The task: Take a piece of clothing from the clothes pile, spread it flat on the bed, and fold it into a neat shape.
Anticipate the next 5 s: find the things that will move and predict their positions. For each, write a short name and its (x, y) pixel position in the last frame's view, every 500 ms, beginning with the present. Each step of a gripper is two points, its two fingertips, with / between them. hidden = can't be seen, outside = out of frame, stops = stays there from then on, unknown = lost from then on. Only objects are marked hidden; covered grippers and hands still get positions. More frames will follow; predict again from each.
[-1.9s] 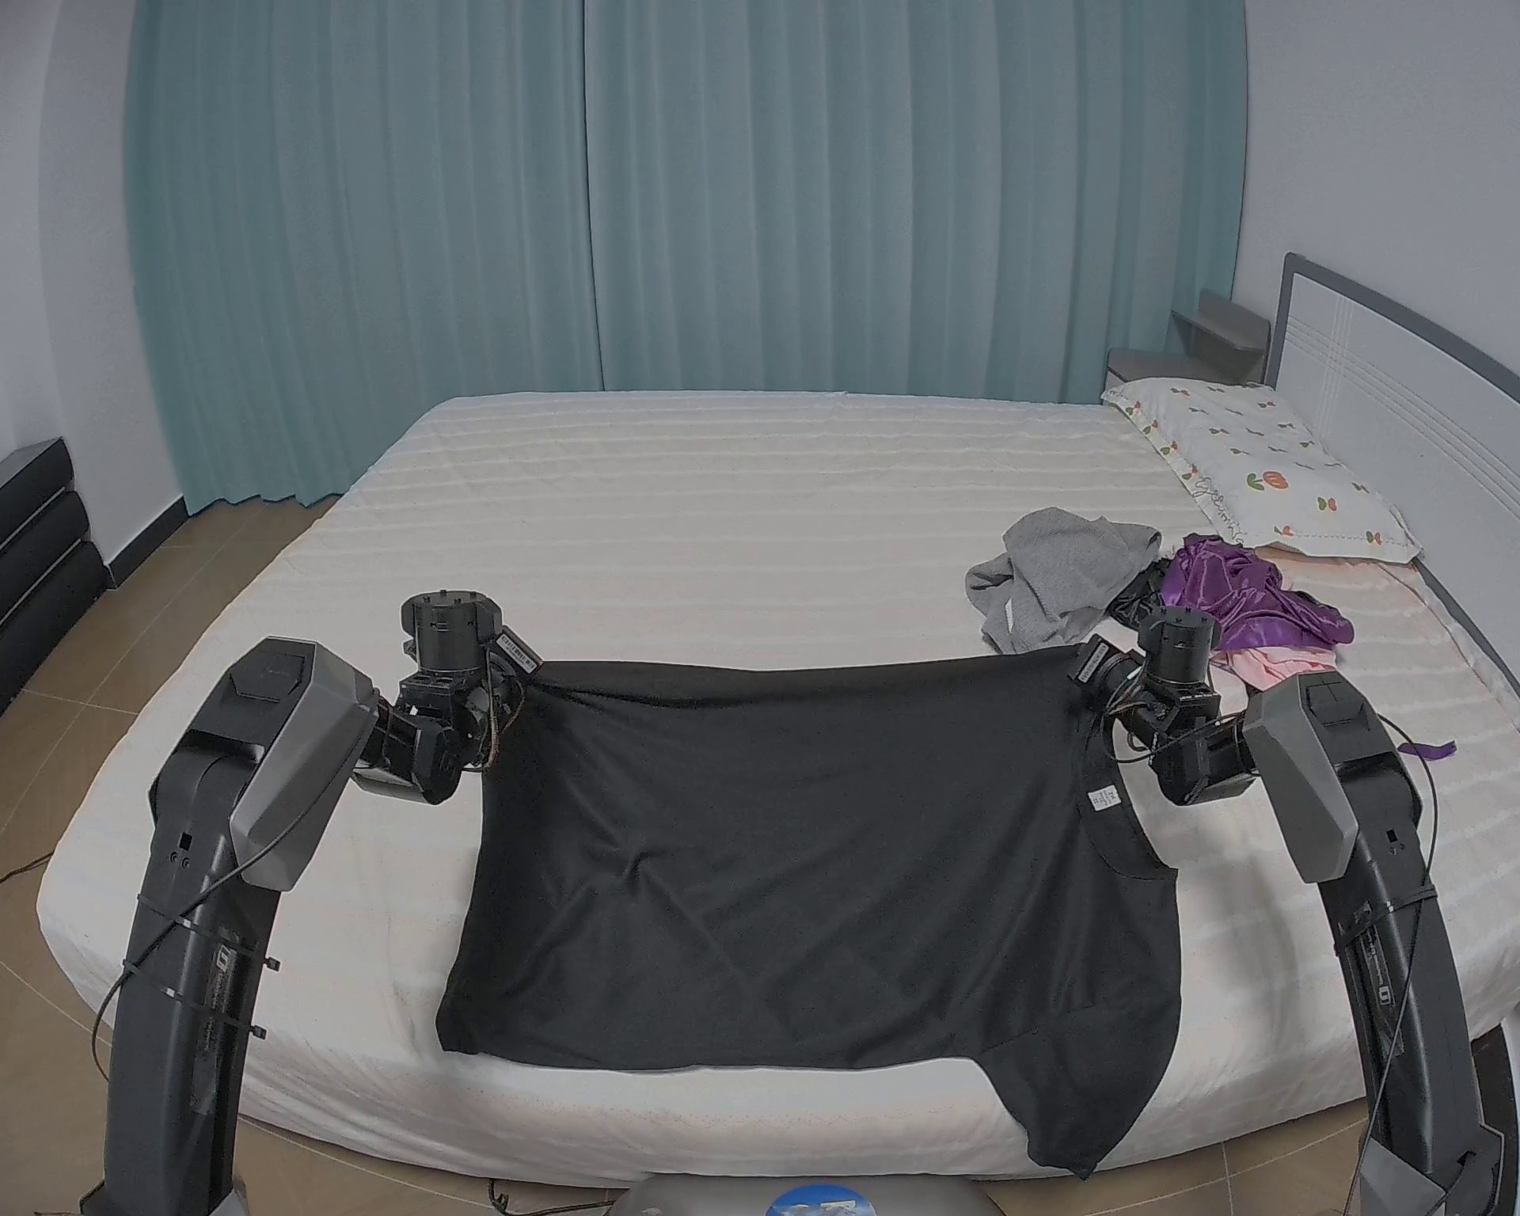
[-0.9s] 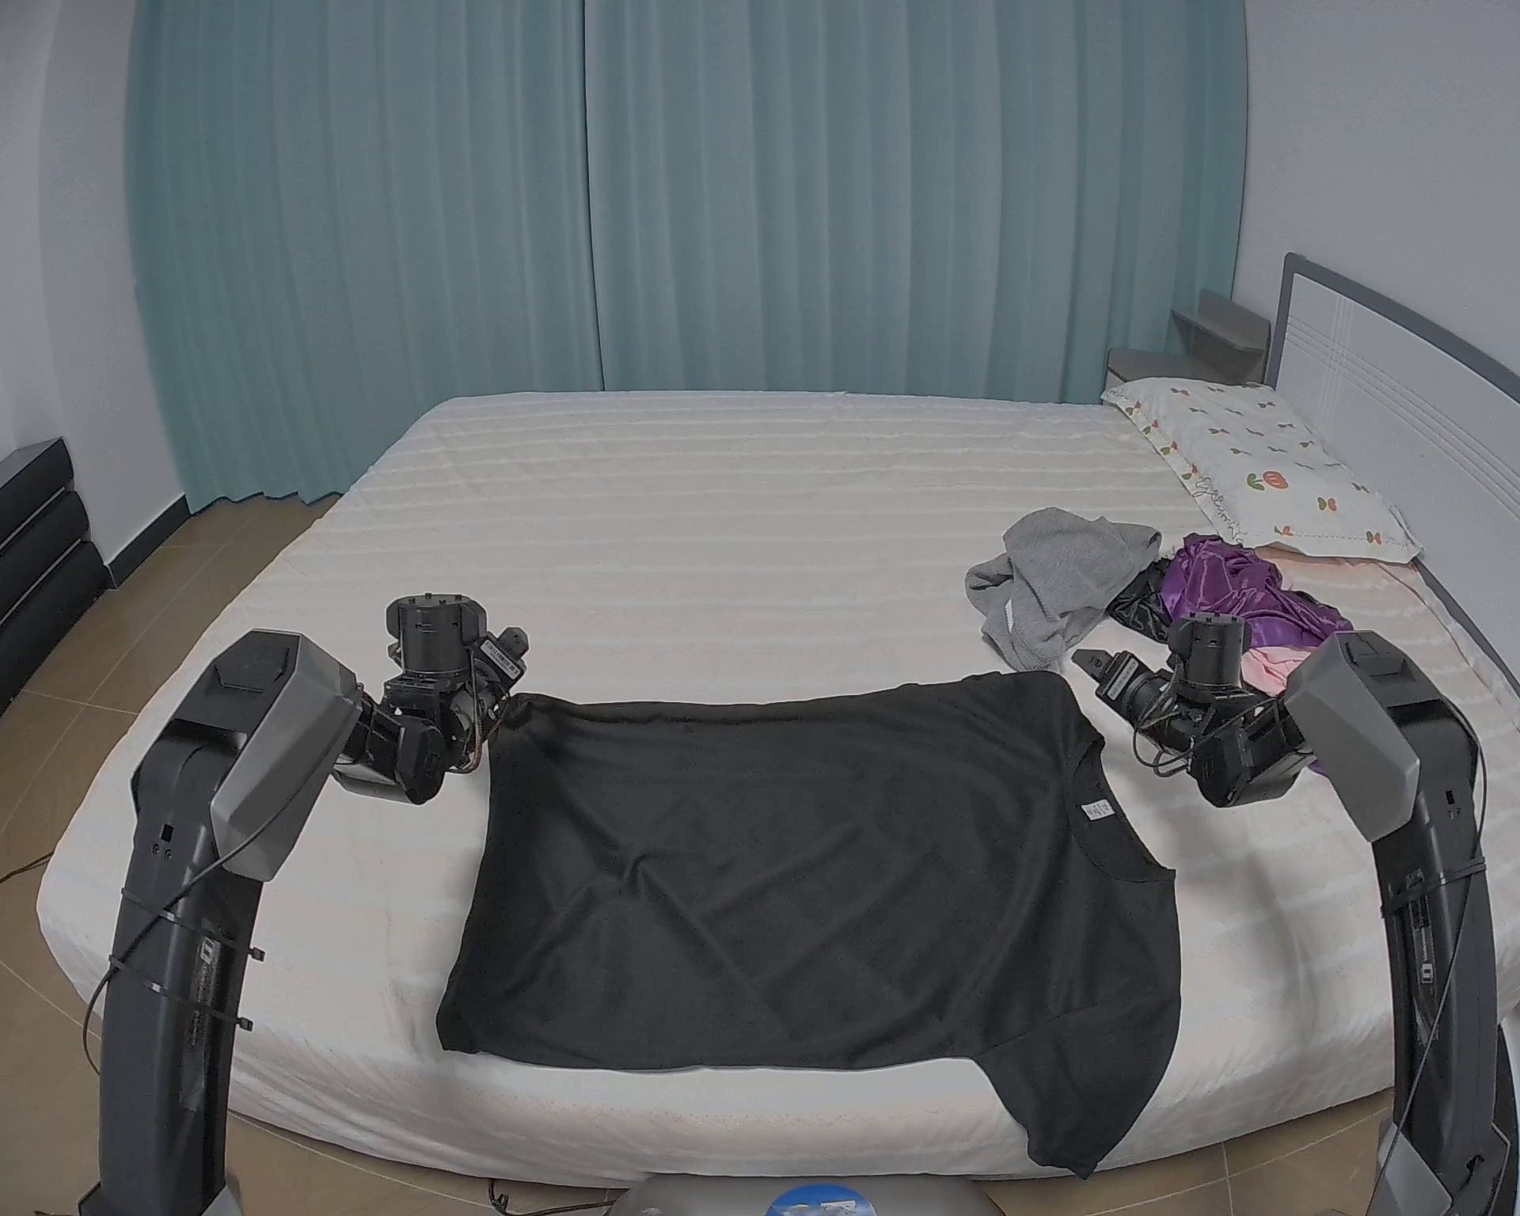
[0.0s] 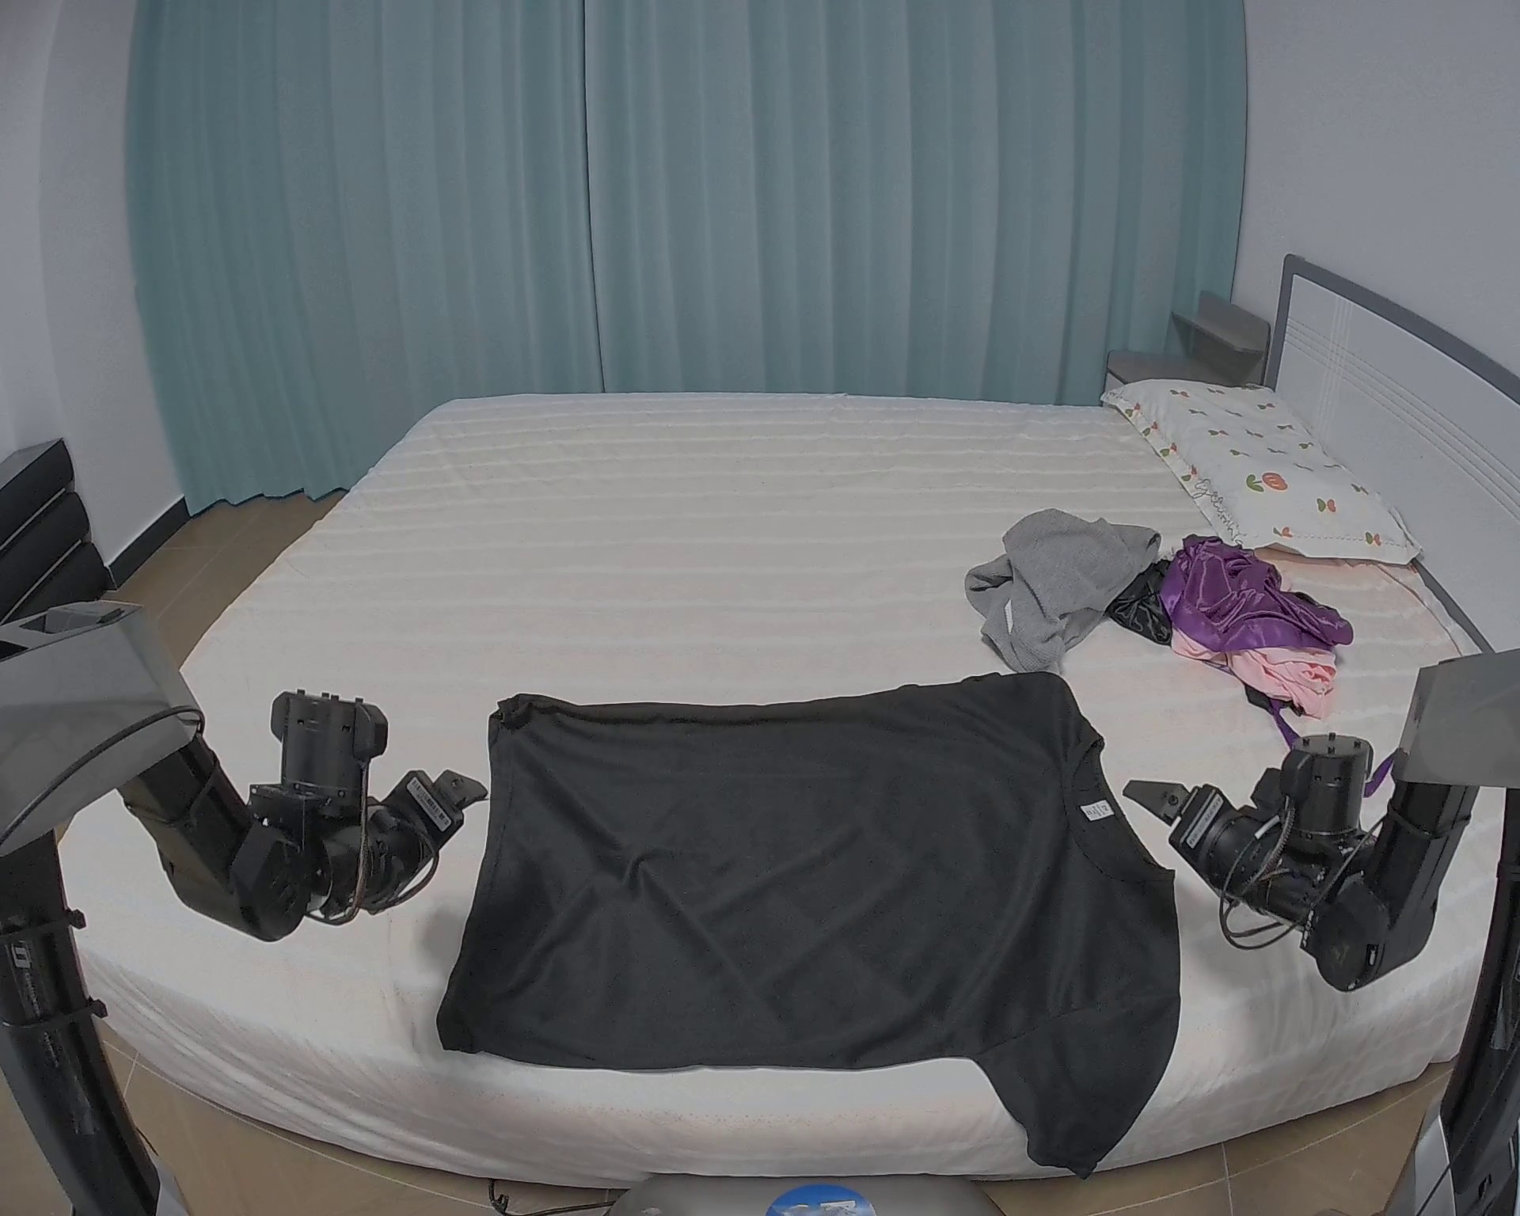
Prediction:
black T-shirt: (826, 884) (826, 884) (825, 874) (821, 847) (809, 829) (788, 834) (769, 838) stops
robot's left gripper: (411, 870)/(480, 797) (421, 921)/(487, 846) (428, 953)/(497, 881) (429, 961)/(497, 888) (439, 960)/(507, 885) (416, 967)/(484, 893) (394, 988)/(464, 920) (391, 978)/(451, 923) (394, 976)/(398, 973) (386, 990)/(391, 988) (386, 990)/(391, 988)
robot's right gripper: (1129, 791)/(1183, 849) (1127, 852)/(1178, 911) (1121, 882)/(1173, 940) (1117, 890)/(1170, 947) (1110, 892)/(1164, 948) (1110, 895)/(1164, 951) (1109, 900)/(1163, 956) (1106, 907)/(1160, 962) (1095, 914)/(1151, 968) (1052, 920)/(1114, 965) (1063, 938)/(1084, 952)

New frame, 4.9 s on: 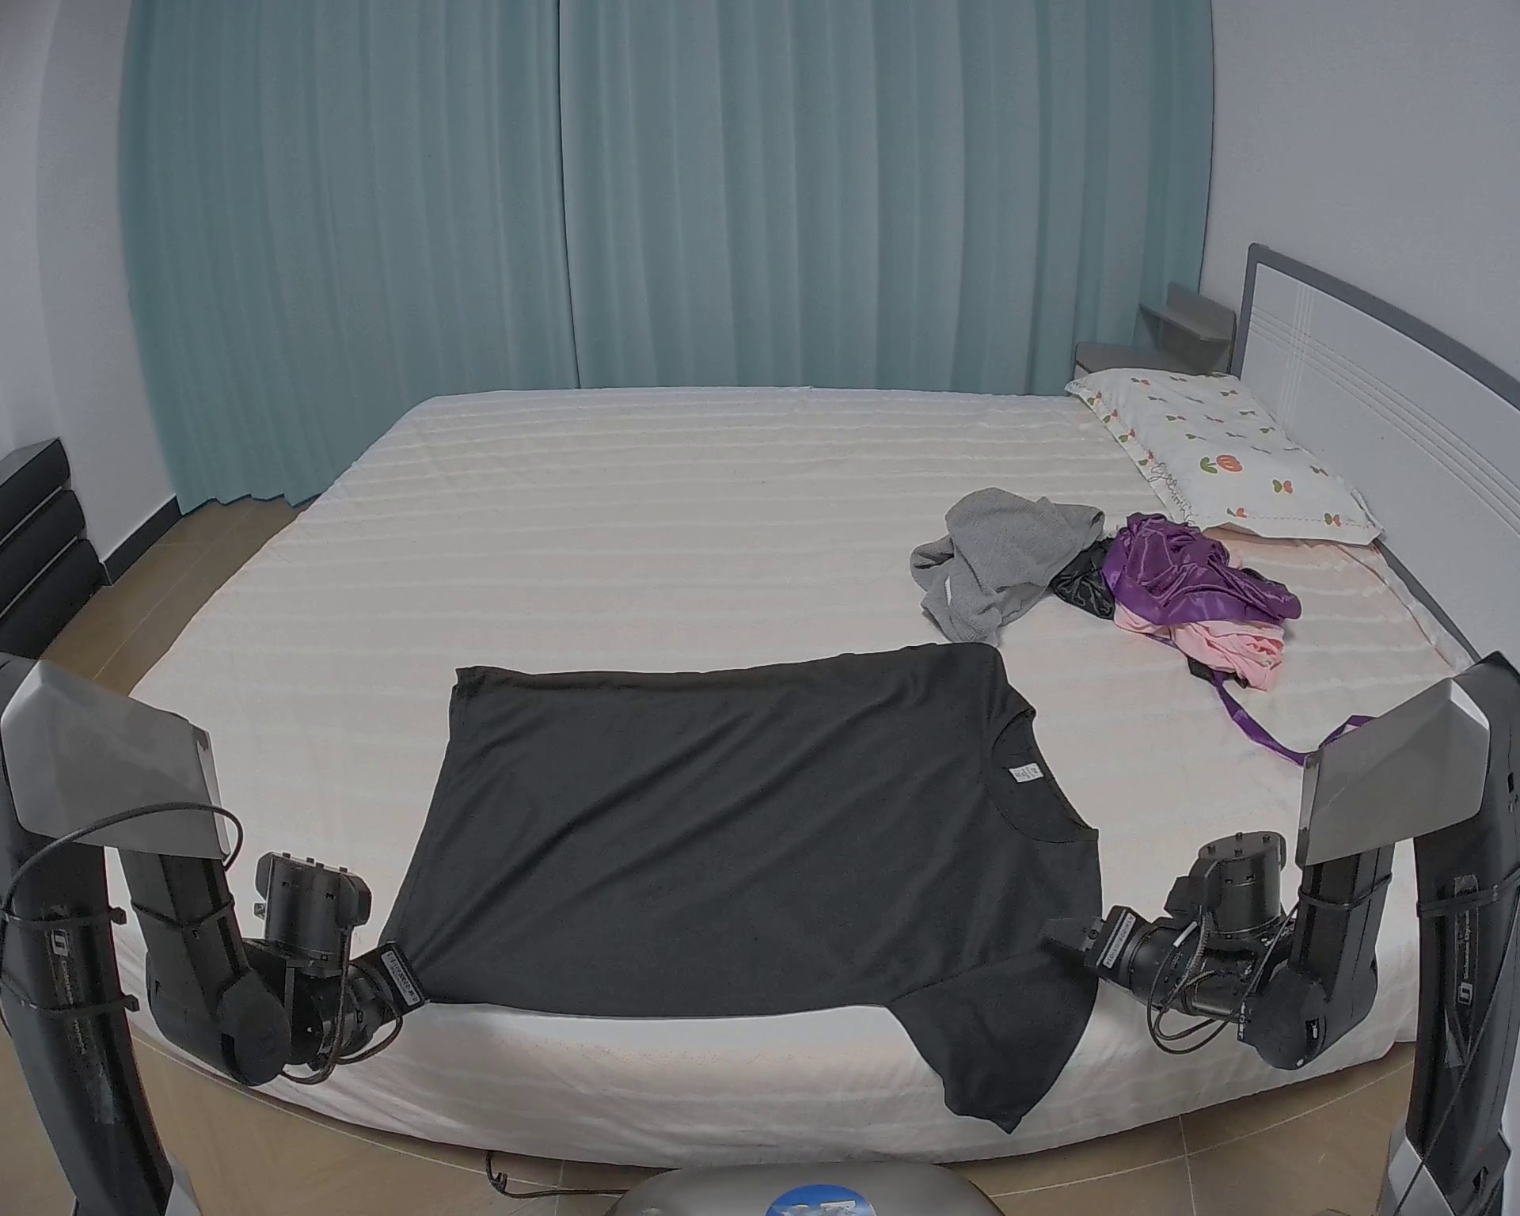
black T-shirt: (762, 845) (767, 845) (769, 854) (767, 857) (767, 857) (777, 857) (798, 865) (814, 889) (817, 916) stops
robot's left gripper: (386, 989)/(391, 987) (384, 993)/(389, 990) (384, 1002)/(389, 1000) (383, 1007)/(409, 995) (353, 978)/(433, 929) (348, 950)/(420, 889) (349, 947)/(421, 885) (355, 932)/(422, 863) (386, 832)/(448, 761) (449, 727)/(508, 662) (473, 732)/(531, 674)
robot's right gripper: (1048, 929)/(1096, 961) (1104, 945)/(1107, 948) (1122, 969)/(1125, 971) (1100, 983)/(1121, 994) (1086, 948)/(1147, 990) (1089, 940)/(1147, 987) (1089, 937)/(1146, 985) (1092, 923)/(1147, 975) (1092, 921)/(1146, 973) (1087, 926)/(1142, 977) (1081, 936)/(1135, 987)

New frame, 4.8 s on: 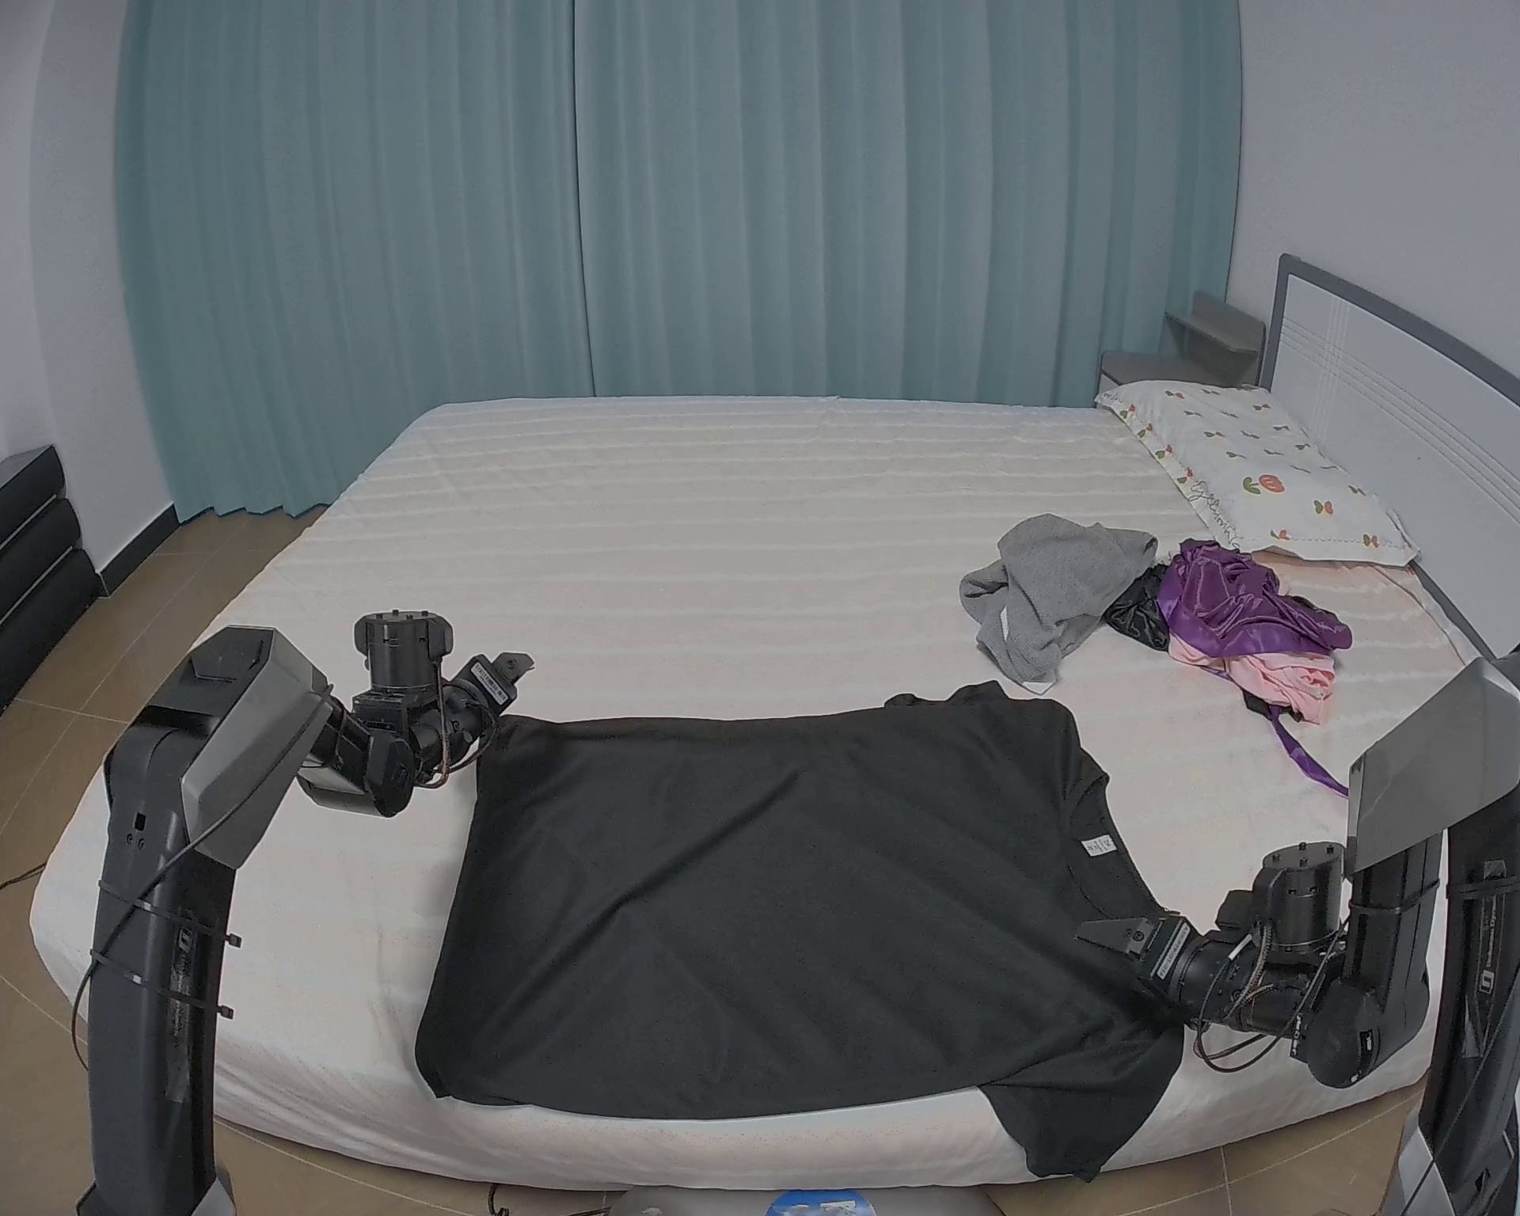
black T-shirt: (817, 919) (817, 919) (812, 910) (812, 912) (814, 914) (815, 914) (815, 914) (814, 896) (812, 861) (812, 848) (812, 848)
robot's left gripper: (469, 725)/(528, 666) (483, 724)/(525, 683) (467, 679)/(471, 676) (471, 687)/(474, 684) (470, 701)/(488, 685) (440, 729)/(491, 665) (406, 791)/(458, 714) (394, 908)/(450, 830) (402, 976)/(475, 922) (417, 996)/(506, 992) (447, 1010)/(478, 1009)
robot's right gripper: (1083, 932)/(1137, 984) (1080, 936)/(1134, 988) (1080, 936)/(1135, 987) (1081, 929)/(1135, 981) (1097, 899)/(1147, 956) (1102, 897)/(1151, 955) (1103, 905)/(1152, 963) (1105, 920)/(1156, 975) stops

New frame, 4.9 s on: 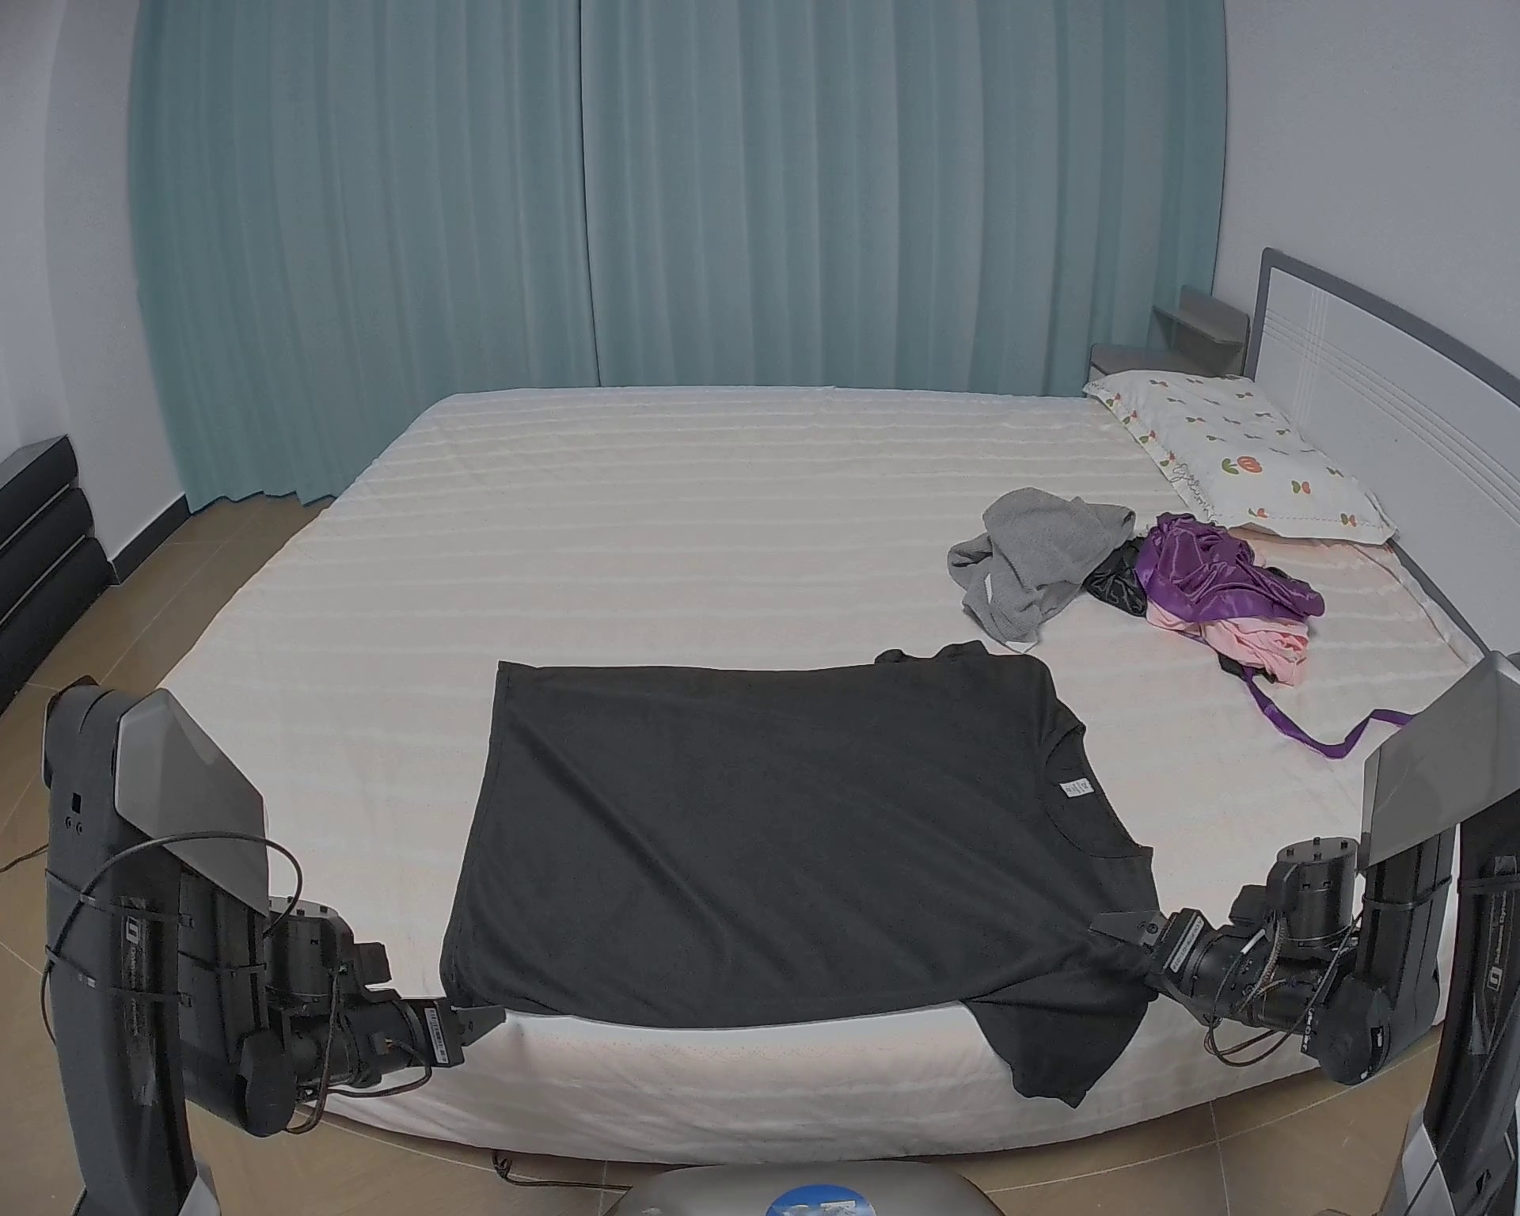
robot's left gripper: (435, 1013)/(499, 1012) (429, 1019)/(434, 1018) (412, 1024)/(416, 1023) (379, 1030)/(459, 1023) (427, 981)/(502, 963) (432, 973)/(511, 962) (452, 975)/(482, 973) (455, 975)/(460, 974) stops
robot's right gripper: (1097, 925)/(1150, 978) (1097, 925)/(1150, 979) (1097, 925)/(1150, 979) (1098, 924)/(1151, 978) (1098, 924)/(1151, 978) (1099, 924)/(1151, 977) (1101, 920)/(1154, 975) (1115, 907)/(1171, 955) (1104, 908)/(1162, 955) (1126, 883)/(1129, 886) (1120, 835)/(1124, 837)

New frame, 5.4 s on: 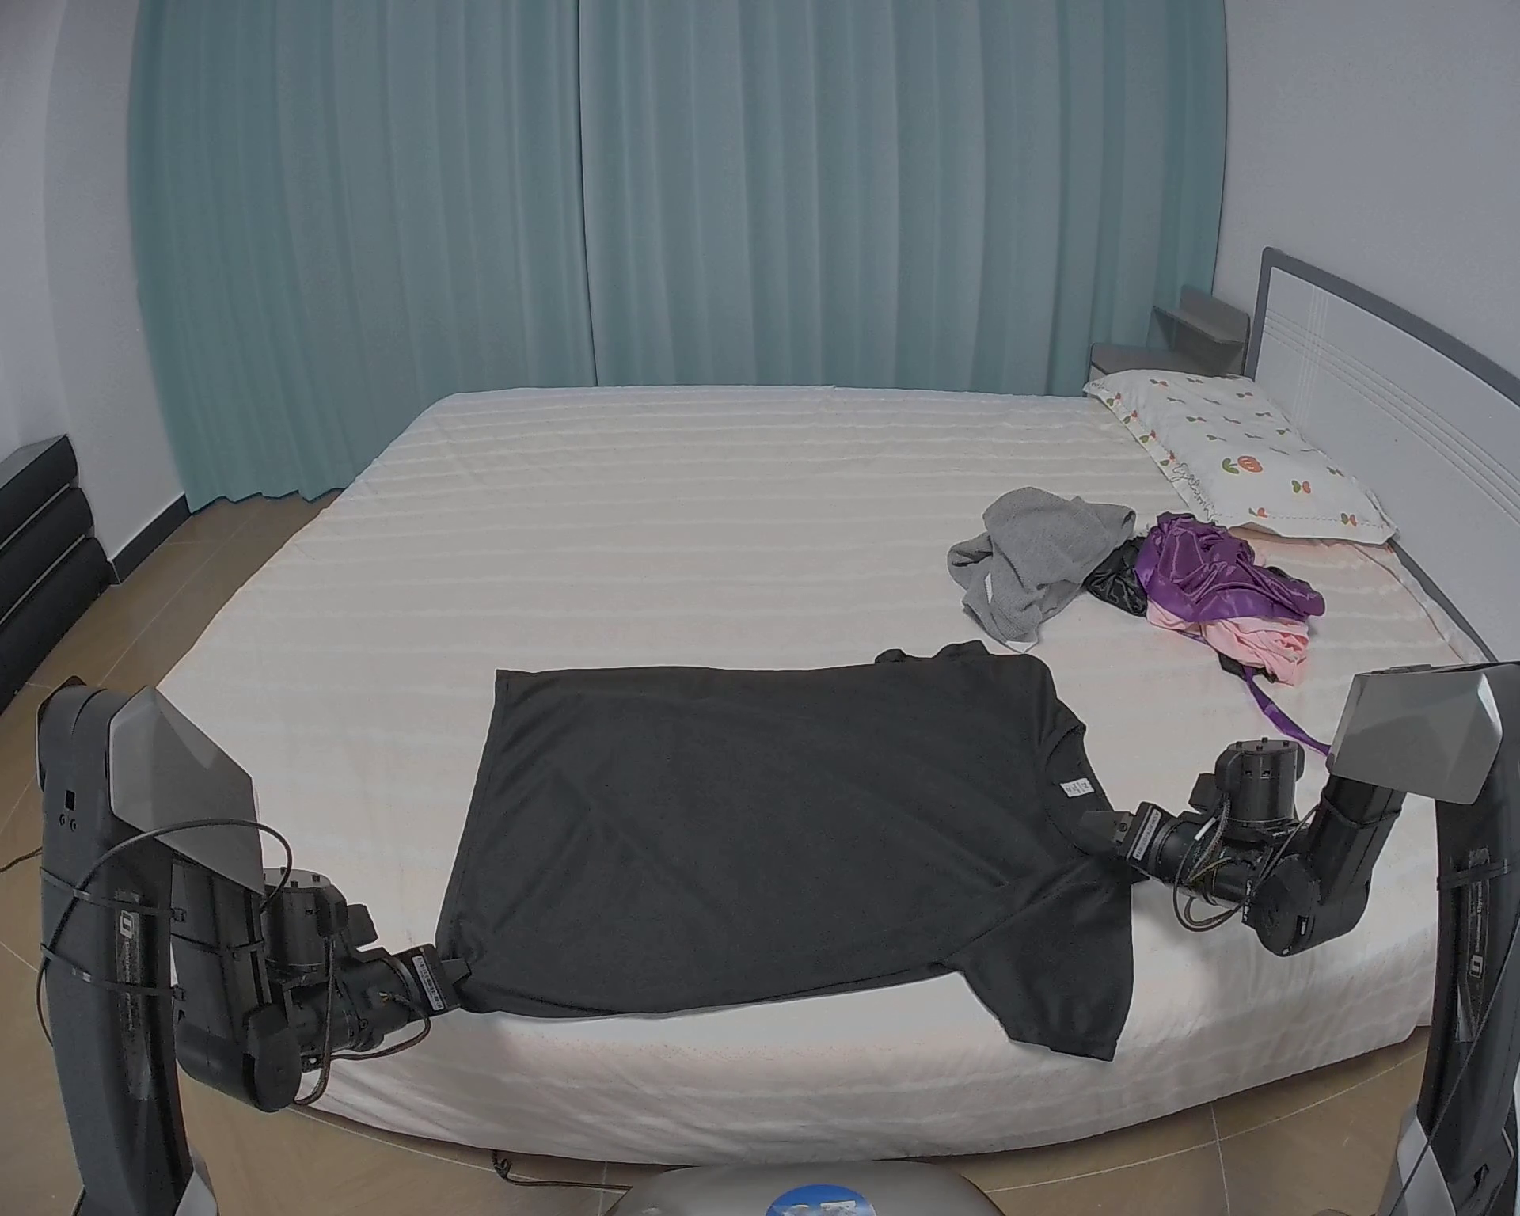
black T-shirt: (803, 838) (803, 838) (803, 838) (803, 838) (804, 841) (807, 847) (811, 853) (813, 864) (815, 880) (817, 898) (819, 918)
robot's left gripper: (458, 968)/(462, 966) (458, 968)/(462, 967) (458, 969)/(462, 967) (458, 969)/(463, 967) (458, 968)/(463, 967) (454, 966)/(459, 965) (443, 976)/(447, 975) (438, 997)/(443, 996) (430, 1022)/(435, 1022) (426, 1047)/(431, 1047) (408, 1075)/(413, 1076)
robot's right gripper: (1088, 820)/(1138, 849) (1103, 869)/(1162, 902) (1081, 935)/(1144, 956) (1060, 942)/(1128, 962) (1102, 954)/(1106, 956) (1133, 972)/(1136, 974) (1149, 1011)/(1153, 1011) (1158, 1033)/(1162, 1034) (1170, 1067)/(1173, 1067) (1180, 1075)/(1184, 1075) (1190, 1097)/(1194, 1097)

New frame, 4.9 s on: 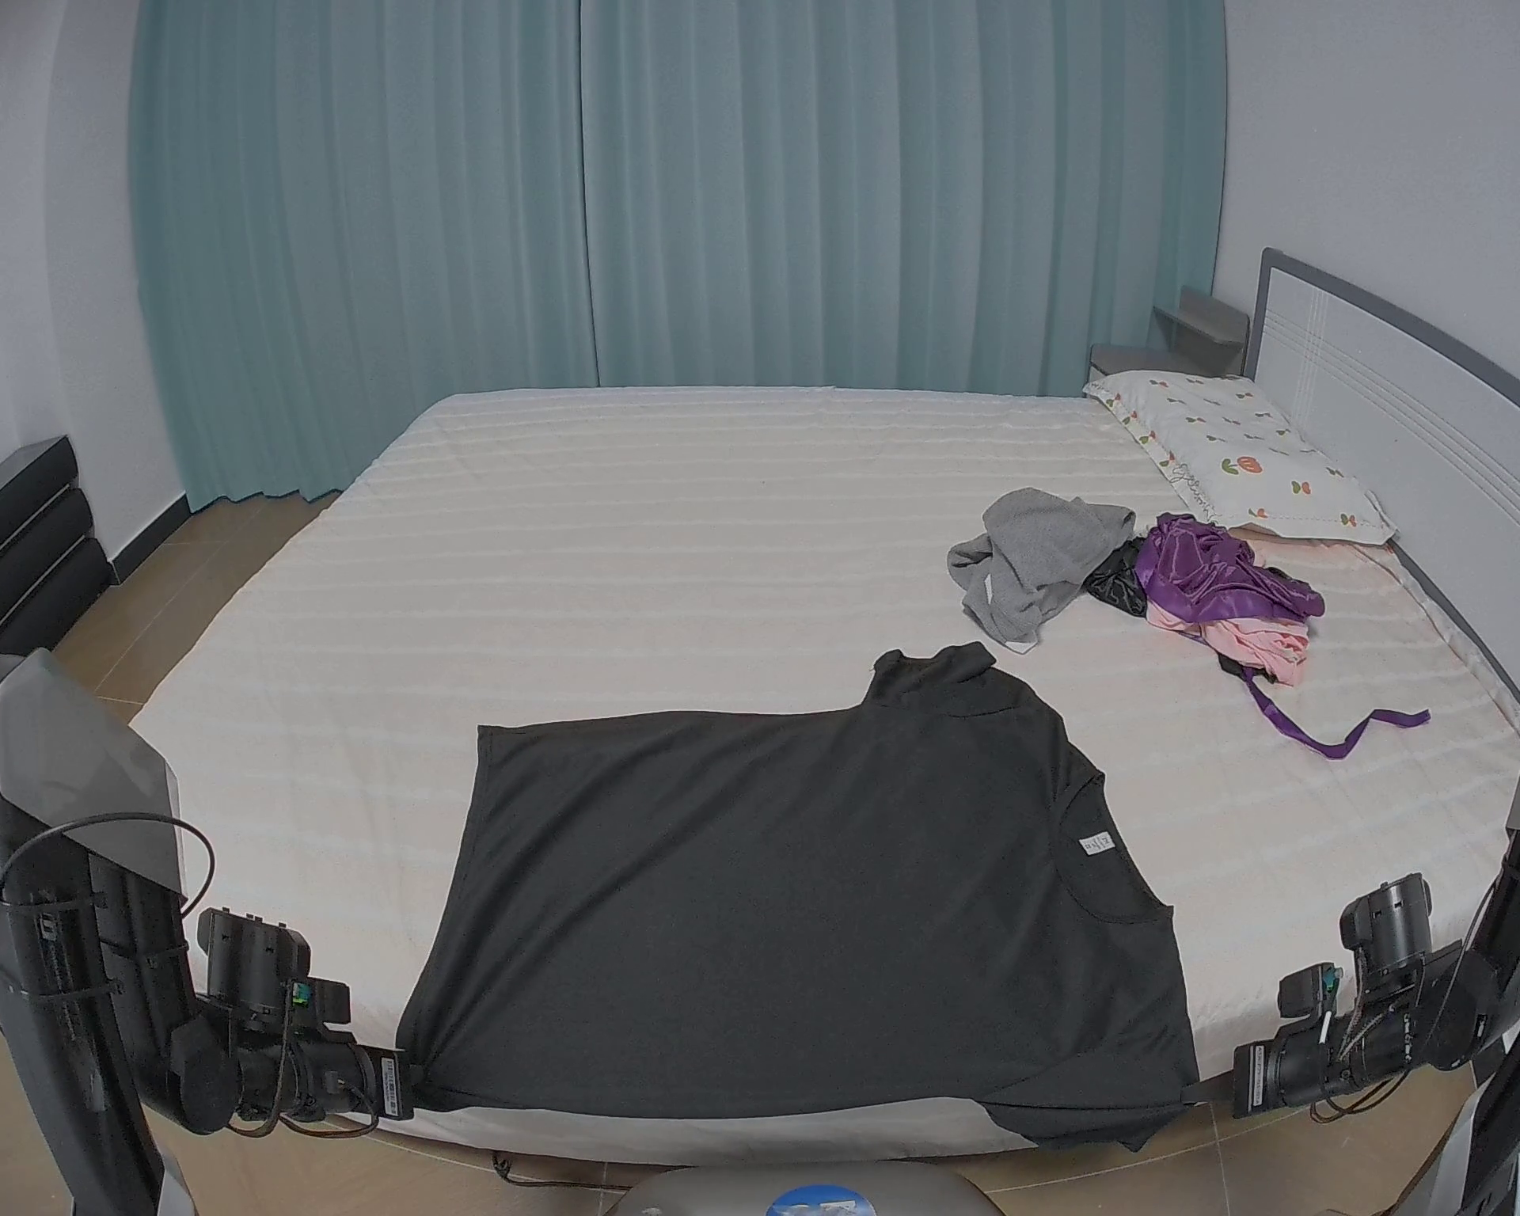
black T-shirt: (819, 917) (817, 901) (816, 866) (817, 854) (817, 853) (816, 851) (814, 848) (813, 846) (814, 851) stops
robot's left gripper: (411, 1073)/(417, 1074) (407, 1051)/(412, 1052) (416, 932)/(421, 931) (411, 928)/(417, 927) (400, 958)/(406, 957) (417, 904)/(422, 901) (429, 873)/(434, 870) (411, 879)/(416, 876) (416, 883)/(421, 880) (416, 902)/(421, 899) (406, 962)/(412, 960)
robot's right gripper: (1187, 1095)/(1191, 1094) (1197, 1061)/(1202, 1060) (1196, 919)/(1200, 920) (1201, 900)/(1205, 900) (1206, 914)/(1210, 914) (1195, 856)/(1198, 857) (1162, 832)/(1166, 833) (1178, 843)/(1182, 845) (1187, 847)/(1191, 848) (1192, 876)/(1196, 878) (1208, 939)/(1212, 940)

